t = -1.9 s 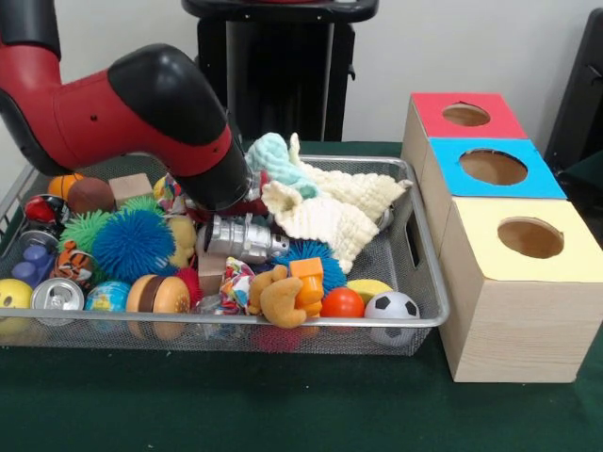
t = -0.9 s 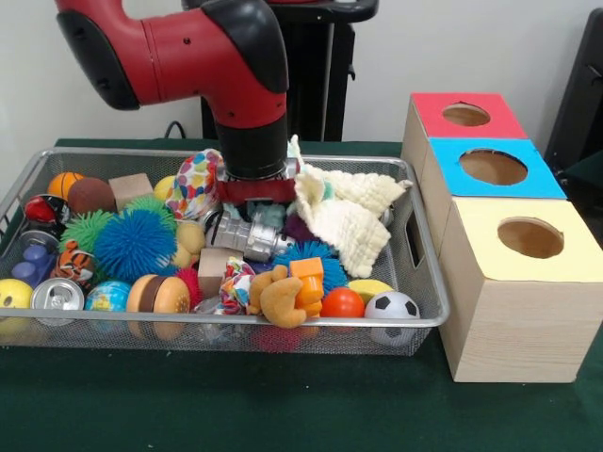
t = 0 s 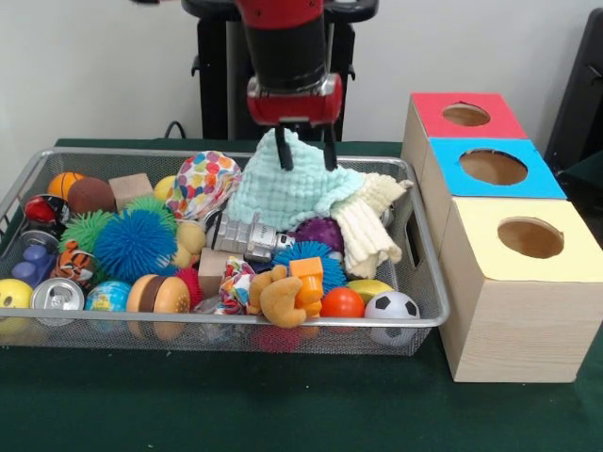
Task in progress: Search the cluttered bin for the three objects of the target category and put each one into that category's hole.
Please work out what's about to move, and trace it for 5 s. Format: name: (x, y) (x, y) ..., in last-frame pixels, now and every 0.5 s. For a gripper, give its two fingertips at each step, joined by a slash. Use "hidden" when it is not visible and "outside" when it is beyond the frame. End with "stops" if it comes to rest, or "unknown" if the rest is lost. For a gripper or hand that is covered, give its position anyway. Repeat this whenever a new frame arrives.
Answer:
polka dot cloth: (203, 185) (203, 185) (203, 185) (203, 185) (203, 185) (203, 190) (210, 190) (216, 192) stops
silver bottle with black cap: (251, 237) (251, 237) (251, 237) (251, 237) (251, 237) (256, 234) (261, 241) stops
yellow plush duck: (186, 242) (186, 242) (186, 242) (186, 242) (186, 242) (186, 244) (183, 245) (181, 249) stops
gripper: (323, 165)/(291, 166) (331, 123)/(296, 122) (305, 109)/(269, 106) (237, 153)/(203, 146) (213, 199)/(182, 192) (210, 224)/(180, 216) (182, 257)/(153, 247) (183, 280)/(154, 271) stops

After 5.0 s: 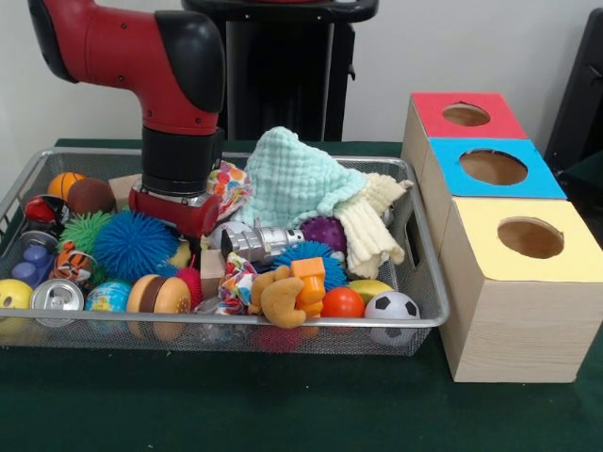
polka dot cloth: (217, 192) (217, 192) (221, 184) (212, 173) (212, 182) (214, 186) stops
yellow plush duck: (177, 251) (179, 251) (191, 240) (187, 201) (187, 199) (196, 216) (200, 223) (197, 226) stops
white baseball: (231, 243) (234, 242) (242, 238) (243, 237) (244, 237) (248, 237) (252, 237) stops
gripper: (181, 283)/(153, 274) (182, 282)/(155, 273) (192, 268)/(164, 259) (188, 212)/(161, 202) (161, 192)/(136, 181) (171, 217)/(147, 207) (173, 231)/(149, 221) (179, 202)/(152, 192) (189, 146)/(160, 134) (188, 180)/(158, 166) (183, 232)/(155, 219)

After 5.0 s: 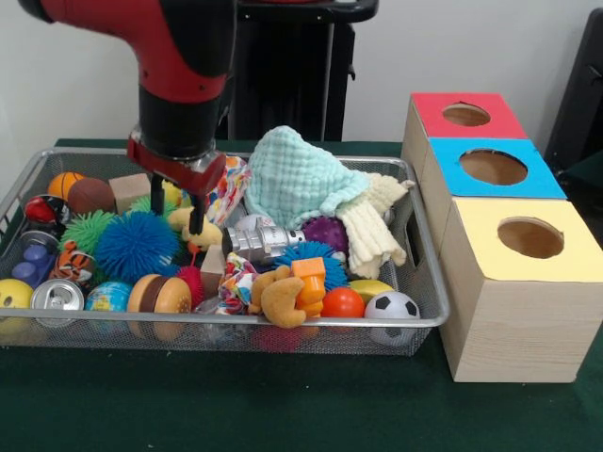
mint green cloth: (300, 178) (300, 178) (300, 178) (300, 178) (305, 177) (321, 175) (313, 177) stops
cream cloth: (370, 221) (370, 221) (370, 221) (372, 221) (380, 221) (393, 217) (397, 211) (398, 208) (394, 210) stops
polka dot cloth: (215, 189) (215, 190) (215, 190) (216, 191) (218, 191) (212, 191) (214, 192) (217, 193) (217, 193) (217, 191) (221, 200)
silver bottle with black cap: (262, 243) (262, 243) (262, 243) (265, 242) (284, 237) (332, 219) (379, 216) (405, 216) (378, 223) (365, 228) (364, 229)
yellow plush duck: (196, 228) (197, 231) (198, 234) (199, 238) (206, 246) (207, 252) (207, 252) (207, 252) (207, 252) (159, 236) (182, 247)
wooden cube: (220, 269) (220, 269) (221, 269) (229, 269) (263, 267) hidden hidden (340, 254) (313, 256) (308, 256) (308, 256)
blue spiky ball with eyes: (309, 267) (309, 267) (309, 267) (312, 267) (324, 267) (356, 265) (385, 272) (403, 278) (390, 276) (386, 273) (386, 273)
orange toy block: (308, 292) (308, 292) (308, 292) (309, 293) (312, 295) (311, 296) (279, 311) (253, 323) (252, 323) (245, 325) (244, 325)
brown plush toy: (277, 297) (277, 297) (277, 297) (277, 297) (280, 298) (276, 297) (252, 299) (234, 301) (232, 301) (222, 301) (220, 301)
crumpled multicolored cloth: (237, 284) (237, 284) (237, 284) (239, 284) (245, 283) (259, 272) (272, 282) (278, 291) (273, 291) (266, 290) (265, 290)
purple bumpy ball: (324, 235) (324, 235) (324, 235) (326, 235) (336, 231) (361, 213) hidden hidden (351, 218) (344, 222) (343, 222)
white baseball: (253, 235) (253, 235) (253, 235) (253, 235) (254, 234) (251, 234) (259, 235) (263, 235) (257, 233) (265, 239) (269, 240)
multicolored spiky caterpillar: (276, 330) (276, 330) (276, 330) (276, 330) (279, 326) (306, 287) (342, 275) (362, 270) (335, 272) (327, 276) (327, 277)
gripper: (185, 213)/(156, 199) (181, 260)/(154, 246) (188, 277)/(161, 265) (190, 284)/(164, 272) (212, 293)/(185, 281) (275, 303)/(248, 291) (336, 287)/(312, 273) (352, 286)/(329, 269) (325, 288)/(304, 271) (224, 264)/(205, 246) (143, 198)/(128, 181)

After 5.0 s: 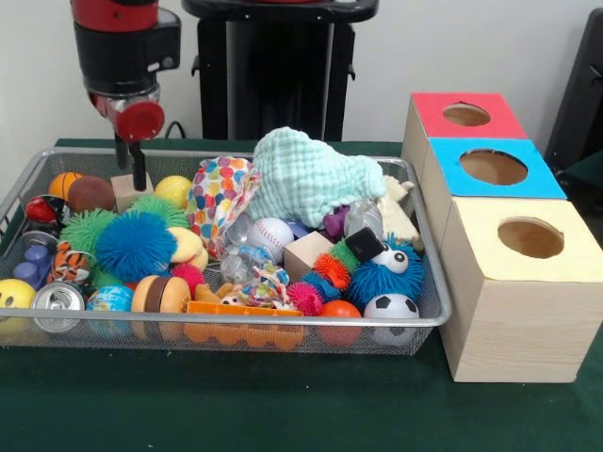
wooden cube: (133, 192) (133, 192) (133, 192) (133, 192) (130, 193) (116, 197) (111, 198) (111, 196) (114, 193) stops
gripper: (133, 182)/(119, 166) (160, 173)/(143, 158) (175, 166)/(157, 153) (158, 162)/(139, 150) (154, 181)/(136, 170) (129, 188)/(111, 177) (124, 193)/(105, 183) (113, 173)/(94, 162) (73, 102)/(55, 87) (77, 81)/(58, 66) (141, 123)/(116, 109)

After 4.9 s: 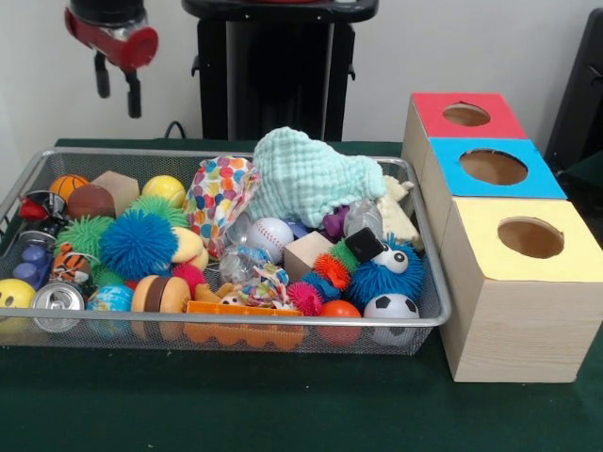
polka dot cloth: (220, 202) (225, 207) (230, 217) (232, 227) (232, 225) (231, 217) stops
white baseball: (269, 240) (269, 240) (270, 246) (270, 256) stops
gripper: (127, 112)/(103, 98) (213, 180)/(186, 169) (254, 229)/(225, 219) (246, 256)/(218, 244) (244, 251)/(218, 238) (247, 219)/(220, 207) (233, 164)/(205, 150) (201, 176)/(173, 160) (193, 210)/(165, 192) (214, 243)/(185, 225) (232, 263)/(204, 247)

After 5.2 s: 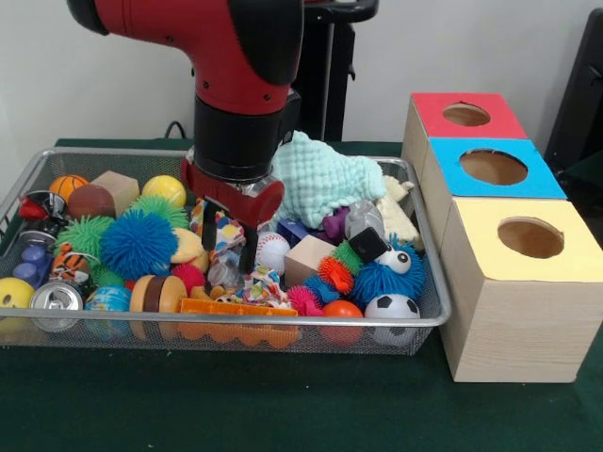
white baseball: (268, 253) (268, 253) (268, 253) (268, 253) (268, 253) (268, 253) (268, 253) (269, 253) (276, 247) stops
gripper: (234, 266)/(206, 249) (229, 274)/(202, 257) (201, 289)/(175, 272) (194, 296)/(170, 278) (195, 296)/(171, 278) (211, 291)/(186, 274) (237, 287)/(211, 270) (250, 292)/(223, 276) (251, 311)/(225, 294) (247, 323)/(222, 307) (247, 321)/(222, 305)

